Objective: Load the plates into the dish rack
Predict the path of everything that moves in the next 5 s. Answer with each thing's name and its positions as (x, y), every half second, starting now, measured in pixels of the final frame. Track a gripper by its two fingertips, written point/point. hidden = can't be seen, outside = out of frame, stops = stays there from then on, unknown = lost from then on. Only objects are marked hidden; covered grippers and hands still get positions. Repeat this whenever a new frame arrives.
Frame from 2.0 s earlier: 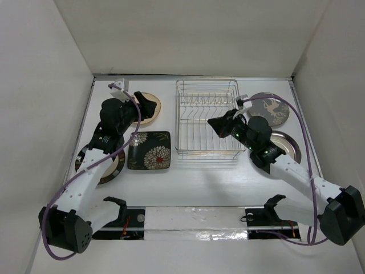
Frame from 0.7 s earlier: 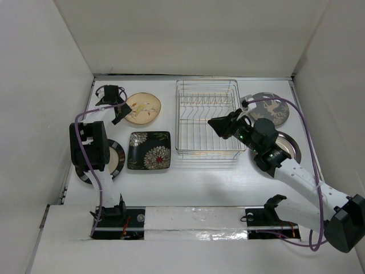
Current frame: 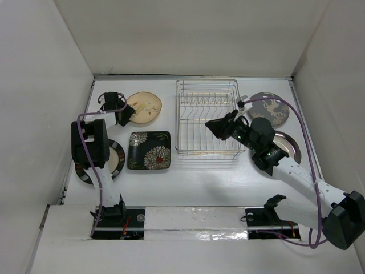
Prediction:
beige round plate with bird pattern: (143, 107) (145, 107) (143, 109) (139, 96) (135, 81) (151, 90) (161, 104) (164, 112) (177, 107) (190, 99) (197, 95)
robot's left gripper: (130, 119)/(135, 113) (133, 117)/(134, 115) (130, 118)/(131, 117) (126, 114)/(127, 112) (118, 91)/(119, 90) (130, 95)/(131, 94) (140, 106)/(140, 105) (133, 107)/(140, 104) (125, 103)/(136, 98) (149, 108)/(159, 105) (158, 110)/(168, 110)
robot's right gripper: (205, 123)/(207, 122) (205, 123)/(207, 122) (205, 123)/(207, 122) (204, 123)/(207, 122) (192, 114)/(203, 110) (175, 91)/(188, 85) (169, 100)/(175, 97) (174, 105)/(175, 104) (205, 89)/(208, 90) (212, 84)/(216, 85) (205, 87)/(208, 87)

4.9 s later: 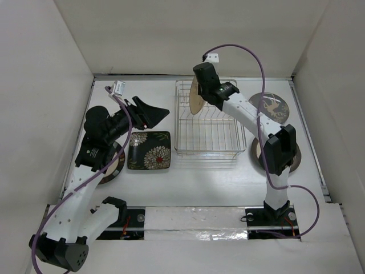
beige round plate with bird pattern: (197, 95) (195, 96) (192, 98) (189, 101) stops
black square floral plate: (149, 150) (149, 150) (149, 150) (149, 150) (149, 150) (149, 150) (149, 150) (149, 150) (154, 139) (154, 134) (154, 132)
robot's left gripper: (157, 110)/(168, 110) (158, 108)/(168, 109) (159, 109)/(169, 109) (160, 109)/(167, 110) (155, 109)/(156, 109) (149, 126)/(153, 125) (141, 163)/(151, 154) (145, 177)/(156, 166) (147, 158)/(156, 148) (137, 144)/(145, 135) (143, 148)/(148, 142)
robot's right gripper: (206, 86)/(209, 86) (201, 82)/(204, 82) (198, 88)/(201, 88) (195, 94)/(198, 94) (185, 88)/(200, 87) (199, 108)/(199, 108) (202, 126)/(209, 123) (202, 128)/(208, 125) (201, 130)/(207, 127) stops

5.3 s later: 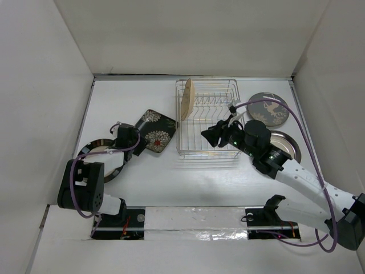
black square floral plate: (155, 131) (152, 132) (150, 132) (146, 132) (140, 123) (145, 121) (158, 124) (166, 126) (184, 113) (225, 79) (225, 86)
robot's left gripper: (144, 146)/(148, 141) (138, 144)/(140, 143) (135, 138)/(136, 137) (130, 141)/(131, 140) (121, 128)/(122, 127) (123, 124)/(124, 123) (134, 126)/(135, 125) (141, 123)/(142, 123) (129, 115)/(143, 112) (125, 119)/(141, 118) (138, 123)/(139, 123)
robot's right gripper: (201, 132)/(207, 128) (201, 132)/(207, 128) (200, 132)/(206, 129) (193, 136)/(199, 133) (181, 134)/(191, 128) (170, 125)/(182, 118) (167, 124)/(178, 118) (177, 122)/(178, 122) (190, 120)/(190, 120) (237, 79)/(238, 79) (243, 87)/(244, 87)

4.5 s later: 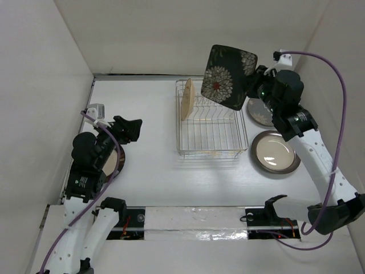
black square floral plate: (229, 77) (224, 86) (219, 95) (209, 96) (208, 93) (206, 94) (203, 97) (200, 100) (197, 103) stops
robot's left gripper: (126, 120)/(141, 119) (138, 123)/(139, 123) stops
robot's right gripper: (240, 78)/(242, 78) (241, 88)/(243, 88) (228, 92)/(229, 93) (215, 93)/(217, 93) (218, 88)/(219, 88) (215, 91)/(216, 91) (210, 91)/(212, 91) (205, 91)/(211, 91) (202, 84)/(213, 85) (206, 79)/(218, 81) (198, 99)/(205, 99)

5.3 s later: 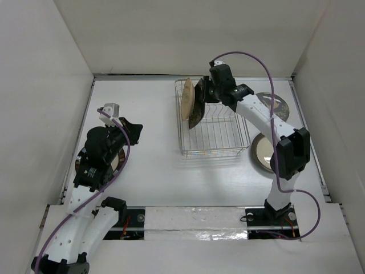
grey round plate with deer pattern: (268, 110) (268, 110) (268, 110) (268, 110) (268, 110) (268, 110) (268, 110) (268, 110) (267, 108) (264, 107) (270, 97)
robot's left gripper: (140, 124)/(142, 124) (141, 124)/(142, 124) (141, 125)/(143, 125) (142, 125)/(143, 125) (142, 125)/(144, 125) (146, 127)/(148, 127) (152, 130)/(154, 130) stops
robot's right gripper: (201, 97)/(205, 97) (205, 93)/(207, 93) (202, 89)/(204, 88) (195, 86)/(203, 84) (231, 78)/(231, 78) (293, 112)/(297, 118) (290, 115)/(294, 124) (284, 117)/(286, 123) (280, 113)/(281, 118) (278, 116)/(278, 116) (288, 107)/(288, 107)

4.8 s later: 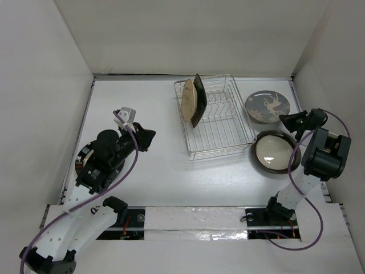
grey round plate with deer pattern: (267, 107) (273, 82) (247, 82) (226, 87) (223, 80) (219, 78) (213, 87) (210, 95) stops
robot's right gripper: (280, 115)/(280, 115) (297, 94)/(297, 94) (256, 81)/(256, 81) (239, 88)/(239, 88) (237, 80)/(237, 80) (236, 73)/(236, 73) (225, 85)/(225, 85) (220, 87)/(220, 87) (217, 87)/(224, 87) (273, 119)/(273, 119) (272, 144)/(272, 144)

